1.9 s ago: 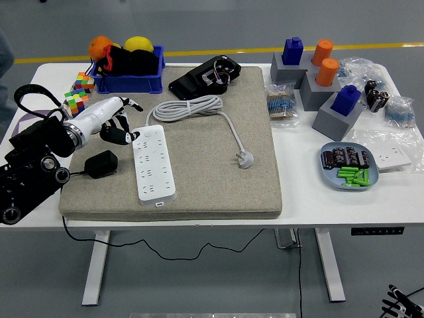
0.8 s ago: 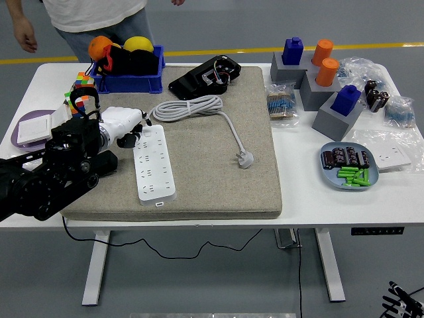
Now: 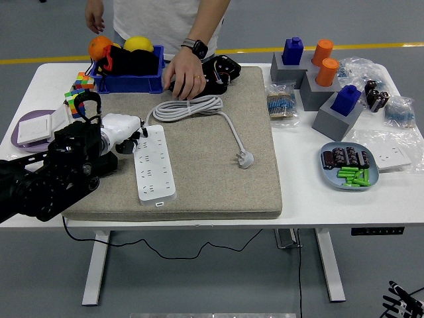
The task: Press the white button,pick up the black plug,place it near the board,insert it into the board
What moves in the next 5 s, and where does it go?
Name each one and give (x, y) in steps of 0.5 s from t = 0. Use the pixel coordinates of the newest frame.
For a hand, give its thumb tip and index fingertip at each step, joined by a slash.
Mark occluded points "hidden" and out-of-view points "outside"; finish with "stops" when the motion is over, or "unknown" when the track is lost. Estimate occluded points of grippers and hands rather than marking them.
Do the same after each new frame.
left robot hand: (139, 134)/(146, 136) (139, 134)/(146, 136) (140, 133)/(147, 136) (131, 108)/(142, 107) (91, 131)/(99, 121) (90, 160)/(85, 121) (89, 166)/(90, 132) (92, 170)/(93, 147) (97, 174)/(99, 154) (101, 176)/(101, 156) (104, 172)/(105, 153)
right robot hand: (391, 282)/(388, 289) (390, 284)/(388, 290) (389, 286)/(387, 292) (388, 290)/(385, 297) (388, 291)/(385, 298) (386, 298)/(384, 305) (388, 296)/(386, 303) stops
human hand on the left: (103, 23)/(103, 31) (125, 28)/(123, 36) (122, 31)/(119, 38) (122, 31)/(119, 38) (124, 30)/(121, 38) (122, 29)/(121, 36) (123, 30)/(122, 37) (124, 29)/(122, 38) (122, 30)/(120, 37) stops
human hand on the right: (166, 89)/(174, 99) (150, 116)/(166, 136) stops

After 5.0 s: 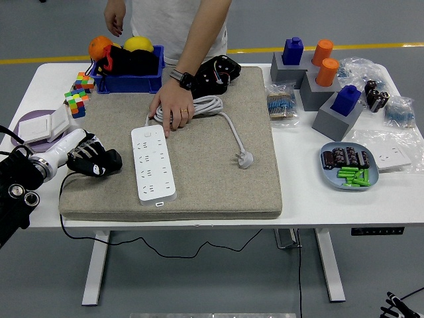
black plug adapter: (106, 163) (109, 155) (126, 149) (138, 148) stops
left robot hand: (104, 172)/(105, 153) (107, 164)/(107, 146) (124, 158)/(126, 138) (136, 156)/(141, 136) (137, 158)/(142, 138) (133, 160)/(139, 139) (131, 160)/(136, 139) (128, 160)/(134, 139) (129, 161)/(134, 140) (133, 159)/(138, 139) (132, 157)/(137, 138)

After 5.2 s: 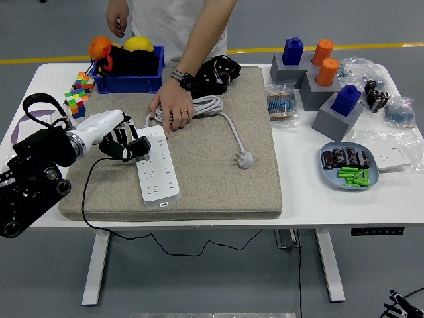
black plug adapter: (135, 149) (134, 149) (134, 150) (134, 152) (136, 156) (136, 156) (136, 156) (136, 156) (136, 157) (138, 158) (140, 157)
left robot hand: (131, 156)/(136, 138) (131, 156)/(136, 138) (132, 157)/(136, 140) (133, 159)/(136, 141) (134, 165)/(137, 145) (132, 157)/(134, 139) (136, 142)/(138, 126) (135, 150)/(141, 133) (139, 153)/(146, 137) (144, 153)/(151, 139) (152, 152)/(160, 138)

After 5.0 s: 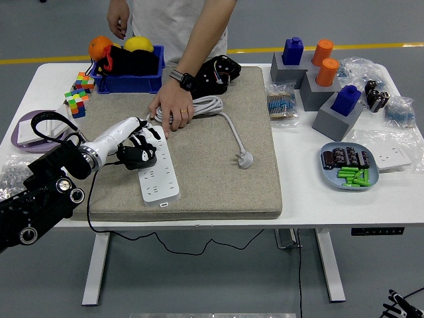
left robot hand: (152, 152)/(160, 138) (151, 149)/(157, 137) (148, 147)/(154, 134) (154, 147)/(160, 135) (161, 147)/(165, 136) (159, 120)/(163, 107) (103, 112)/(105, 91) (65, 115)/(61, 95) (51, 112)/(39, 96) (48, 109)/(36, 93) (45, 112)/(34, 96)
right robot hand: (390, 291)/(388, 297) (390, 290)/(388, 297) (390, 290)/(388, 297) (389, 290)/(387, 297) (388, 290)/(386, 297) (389, 291)/(386, 298) (390, 291)/(387, 298) (388, 289)/(385, 295) (384, 286)/(381, 292) (382, 284)/(379, 290) (379, 286)/(375, 292)
human hand on the right: (151, 117)/(167, 138) (151, 117)/(167, 138) (151, 117)/(167, 138) (151, 117)/(167, 138) (151, 117)/(167, 138) (151, 117)/(167, 138) (151, 117)/(167, 138) (152, 99)/(170, 117) (152, 68)/(174, 81) outside outside

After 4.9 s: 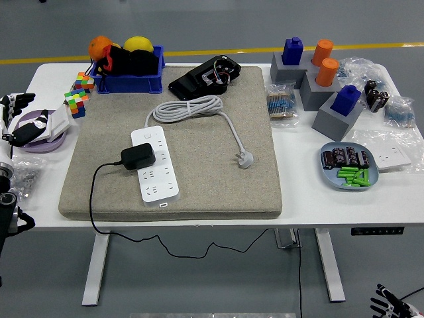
left robot hand: (46, 111)/(34, 95) (43, 117)/(32, 101) (42, 119)/(32, 104) (46, 116)/(37, 100) (52, 111)/(43, 95) (52, 108)/(44, 92) (55, 105)/(42, 83) (55, 103)/(41, 79) (53, 103)/(38, 79) (50, 103)/(35, 79) (49, 101)/(34, 77)
right robot hand: (379, 286)/(376, 292) (378, 290)/(375, 296) (376, 295)/(373, 302) (378, 292)/(375, 298) stops

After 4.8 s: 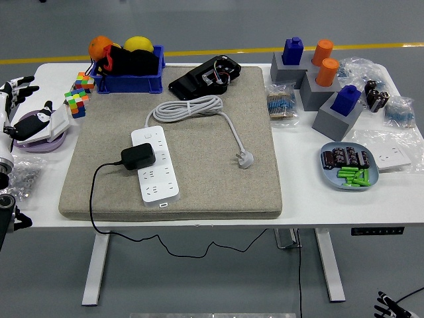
left robot hand: (49, 102)/(34, 78) (50, 100)/(34, 76) (52, 101)/(36, 77) (55, 101)/(41, 77) (55, 103)/(41, 79) (56, 103)/(42, 79) (56, 103)/(42, 79) (56, 103)/(42, 80) (57, 103)/(44, 80) (59, 103)/(47, 80) (61, 102)/(49, 80)

